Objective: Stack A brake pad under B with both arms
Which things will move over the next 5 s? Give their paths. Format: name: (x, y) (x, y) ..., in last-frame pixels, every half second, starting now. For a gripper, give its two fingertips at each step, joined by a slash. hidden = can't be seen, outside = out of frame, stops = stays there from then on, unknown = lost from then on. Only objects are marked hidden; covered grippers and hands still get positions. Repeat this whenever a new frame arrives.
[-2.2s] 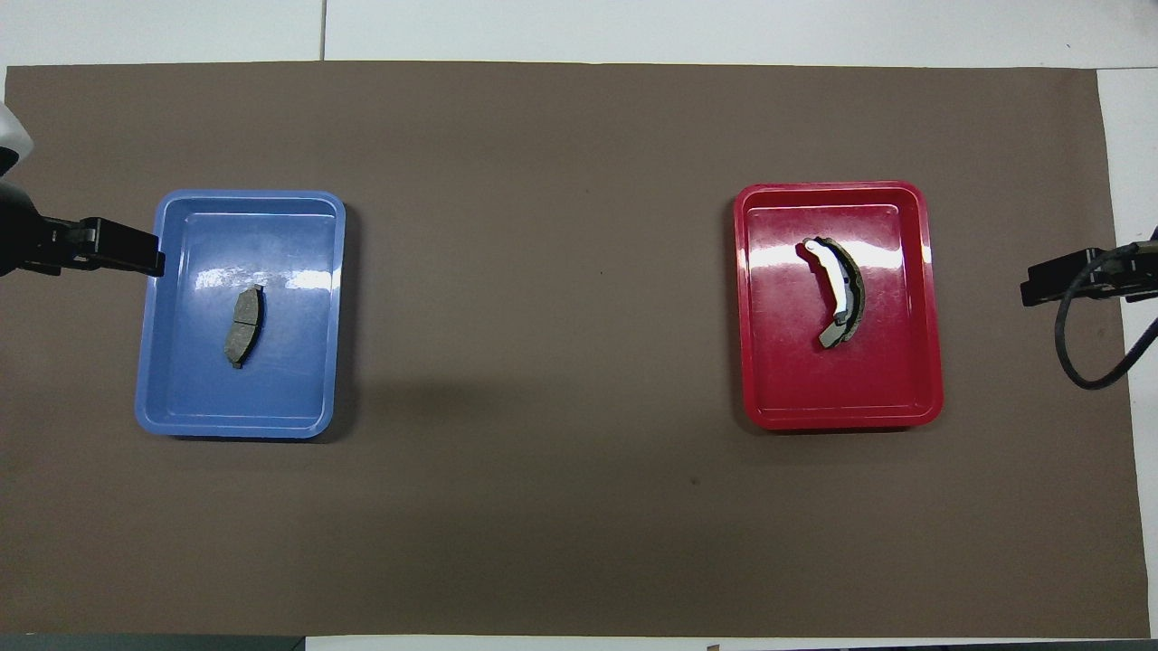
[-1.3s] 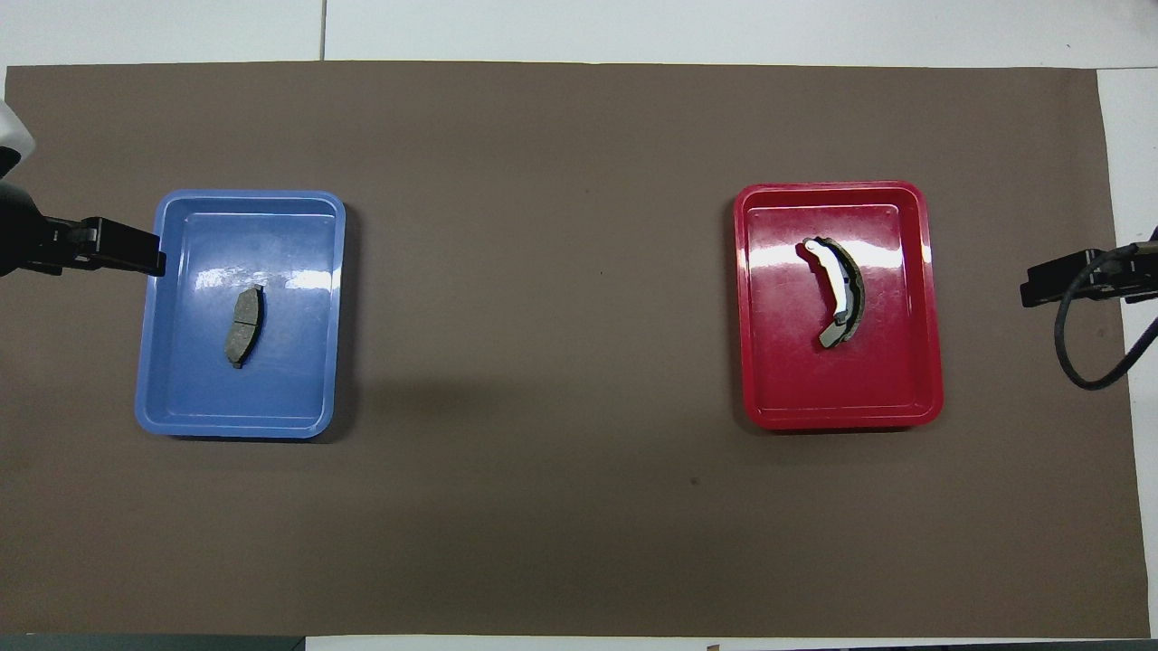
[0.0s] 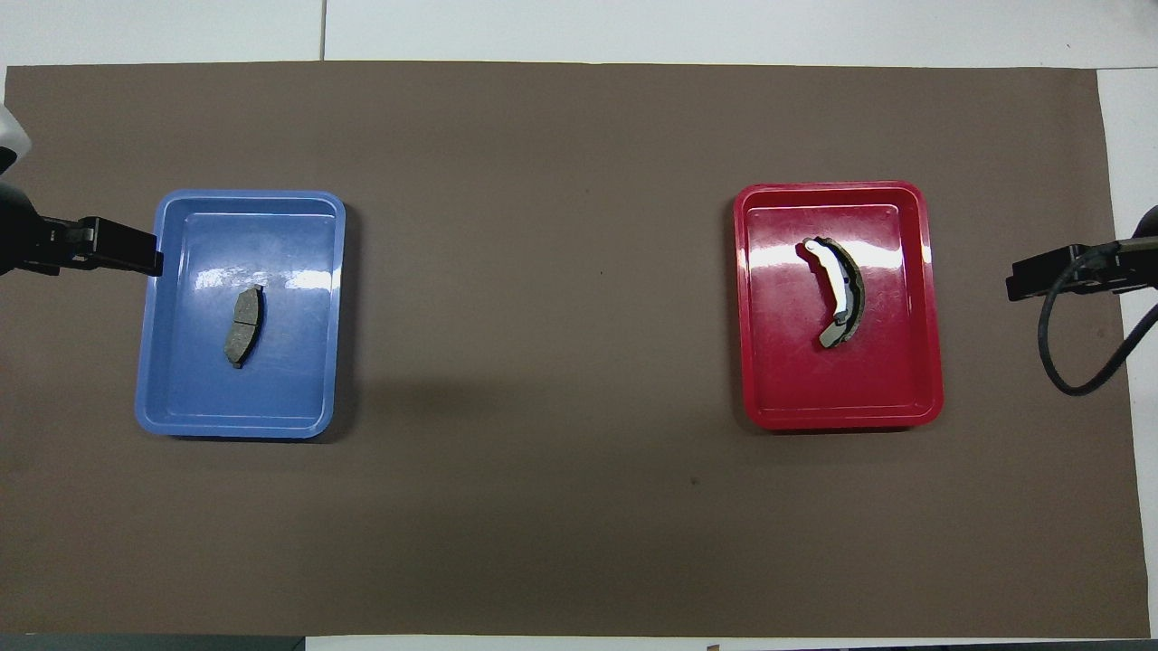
small grey brake pad: (244, 325) (244, 325) (244, 325) (244, 325) (244, 325) (244, 325) (243, 324) (240, 315) (280, 278) (403, 280) hidden
curved brake shoe with white rib: (838, 291) (838, 291) (838, 291) (838, 291) (838, 291) (838, 291) (838, 291) (838, 291) (841, 291) (844, 285) (857, 274)
robot's left gripper: (149, 262)/(51, 262) (136, 261)/(38, 263) (149, 293)/(64, 290) (235, 311)/(165, 307) (261, 329)/(196, 322) (272, 327)/(211, 321) (260, 323)/(230, 320) (249, 314)/(221, 311) (289, 264)/(258, 264) (468, 283)/(437, 288) (575, 315)/(546, 319)
robot's right gripper: (1113, 282)/(1015, 289) (1101, 257)/(1003, 265) (982, 234)/(895, 240) (926, 243)/(850, 247) (891, 275)/(828, 280) (878, 288)/(824, 294) (870, 295)/(821, 301) (875, 296)/(831, 302) (862, 298)/(835, 302) (863, 291)/(837, 295) (881, 279)/(853, 283)

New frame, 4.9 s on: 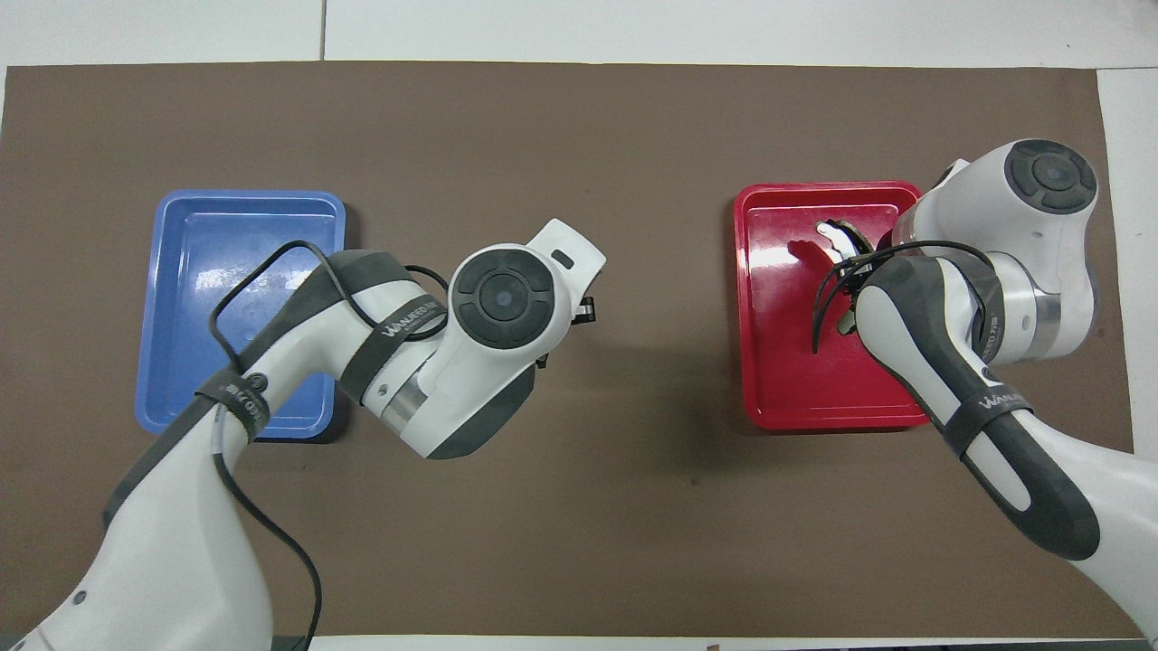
curved brake shoe with white rib: (854, 277) (865, 269) (868, 264) (867, 261) (835, 264) (762, 274) (644, 289) (620, 304) (611, 315) (604, 323) (601, 326)
robot's left gripper: (552, 314)/(522, 317) (607, 314)/(580, 319) (617, 327)/(590, 331) (619, 308)/(582, 313) (596, 263)/(531, 276) (472, 240)/(391, 245) (266, 236)/(170, 238) (128, 256)/(21, 264) (140, 264)/(35, 272) (148, 267)/(45, 274) (149, 267)/(45, 274)
robot's right gripper: (874, 283)/(846, 287) (887, 275)/(858, 279) (891, 270)/(861, 275) (888, 270)/(858, 274) (861, 270)/(831, 276) (781, 281)/(750, 285) (660, 302)/(630, 302) (635, 314)/(607, 315) (629, 326)/(601, 328) (625, 331)/(597, 333) (622, 334)/(594, 336)

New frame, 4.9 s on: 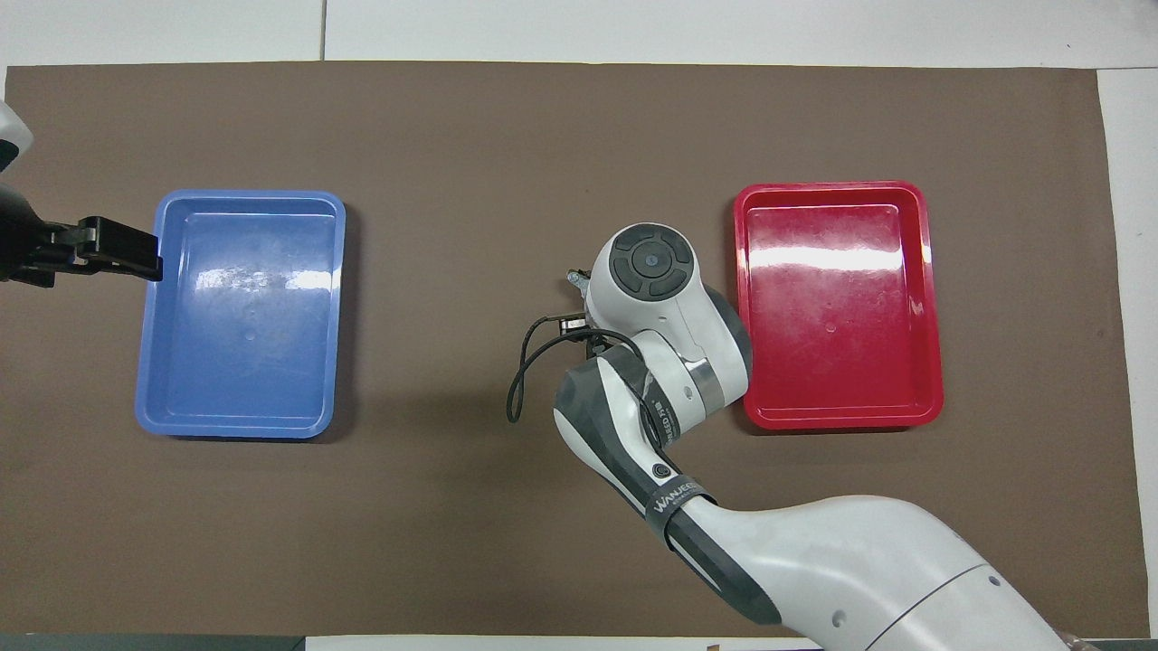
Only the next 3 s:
robot's right gripper: (622, 333)/(594, 336) (625, 336)/(595, 339) (641, 313)/(576, 318) (760, 281)/(687, 273) (955, 309)/(866, 302) (1082, 316)/(986, 323) (1128, 324)/(1030, 327)

